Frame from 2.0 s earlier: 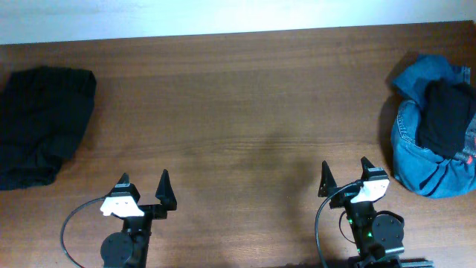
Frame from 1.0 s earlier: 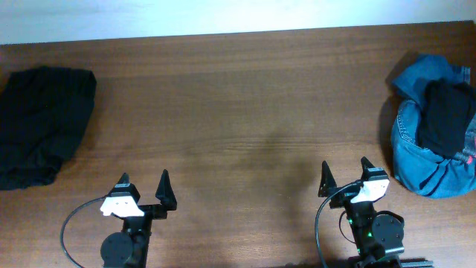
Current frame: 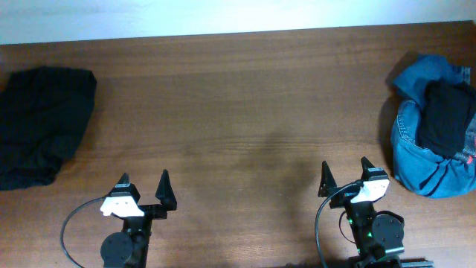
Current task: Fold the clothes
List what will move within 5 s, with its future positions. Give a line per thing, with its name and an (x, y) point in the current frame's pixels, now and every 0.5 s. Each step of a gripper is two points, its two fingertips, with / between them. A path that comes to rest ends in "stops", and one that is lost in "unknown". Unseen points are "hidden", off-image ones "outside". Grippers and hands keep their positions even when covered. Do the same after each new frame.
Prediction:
robot's left gripper: (127, 174)/(163, 171) (127, 174)/(163, 171) (127, 174)/(163, 171) (127, 174)/(163, 171) (127, 174)/(163, 171) (127, 174)/(163, 171) (126, 174)/(163, 171) (126, 161)/(167, 171) (144, 164)/(183, 188) (143, 175)/(182, 194) (142, 147)/(183, 159)
robot's right gripper: (326, 161)/(363, 158) (326, 161)/(363, 158) (326, 161)/(363, 158) (326, 161)/(363, 158) (326, 161)/(363, 158) (326, 161)/(363, 158) (326, 162)/(363, 158) (326, 161)/(363, 158) (326, 161)/(363, 158) (326, 160)/(363, 156) (355, 149)/(401, 146)

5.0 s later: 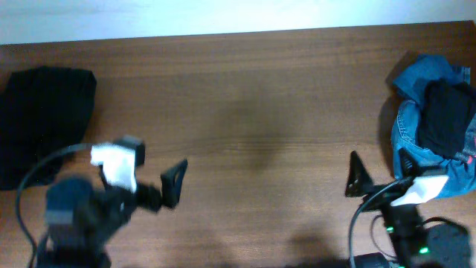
robot's left gripper: (142, 147)/(183, 159) (135, 132)/(174, 133) (142, 144)/(177, 144) stops
robot's right gripper: (355, 149)/(401, 146) (346, 117)/(394, 113) (406, 101)/(457, 111) (438, 99)/(472, 115) (475, 125)/outside (467, 131)/outside (466, 132)/outside (464, 136)/(475, 156) (468, 139)/(473, 147) (475, 134)/outside (471, 103)/(472, 104)

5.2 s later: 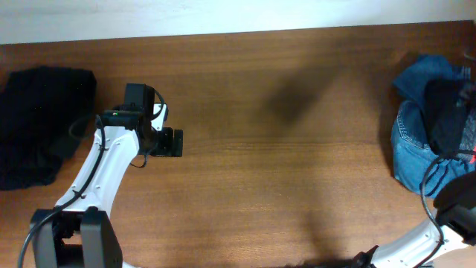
black pants with red waistband: (453, 119) (387, 100) (339, 84) (352, 85) (353, 91) (352, 90) (346, 89) (345, 90) (371, 99) (409, 121) (372, 134)
robot's left gripper: (143, 147)/(178, 147) (143, 147)/(178, 147) (143, 147)/(178, 147) (143, 147)/(178, 147) (143, 147)/(178, 147) (142, 147)/(177, 147) (156, 144)/(189, 143) (161, 113)/(196, 117) (153, 108)/(201, 126) (149, 106)/(199, 121) (144, 104)/(194, 117)
robot's right gripper: (462, 91)/(462, 91) (433, 28)/(434, 28) (368, 21)/(369, 21) (393, 27)/(395, 26) (386, 29)/(387, 29) (382, 28)/(383, 27) (366, 28)/(367, 27) (372, 28)/(373, 28) (409, 34)/(410, 34) outside (419, 9)/(421, 8)

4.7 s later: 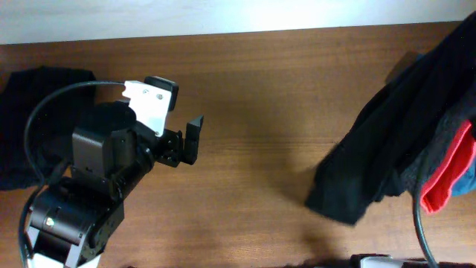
black pants with red waistband: (406, 136) (349, 132) (299, 138) (271, 146) (268, 150) stops
robot's left gripper: (152, 105)/(200, 120) (138, 103)/(189, 115) (128, 103)/(181, 112) (104, 103)/(159, 106) (98, 103)/(154, 104) (98, 104)/(154, 105) (173, 109)/(200, 122) (235, 126)/(253, 143) (249, 122)/(264, 136) (239, 122)/(254, 132) (241, 131)/(251, 138)
robot's right gripper: outside (365, 18)/(366, 18) (242, 70)/(242, 69) (188, 109)/(189, 108) (161, 129)/(169, 114) (175, 117)/(196, 91) (302, 57)/(337, 56) (344, 50)/(379, 56) stops

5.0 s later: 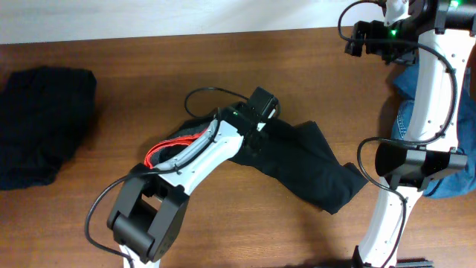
black pants with red waistband: (266, 152) (266, 152) (263, 151) (261, 149) (256, 144) (232, 123) (227, 119) stops
robot's left gripper: (241, 131)/(251, 138) (245, 130)/(250, 134) (245, 133)/(250, 136) (241, 123)/(241, 123) (203, 70)/(203, 70) (162, 40)/(167, 40) (157, 57)/(175, 57) (157, 97)/(160, 97) (152, 114)/(152, 114) (154, 120)/(154, 120) (144, 139)/(145, 139)

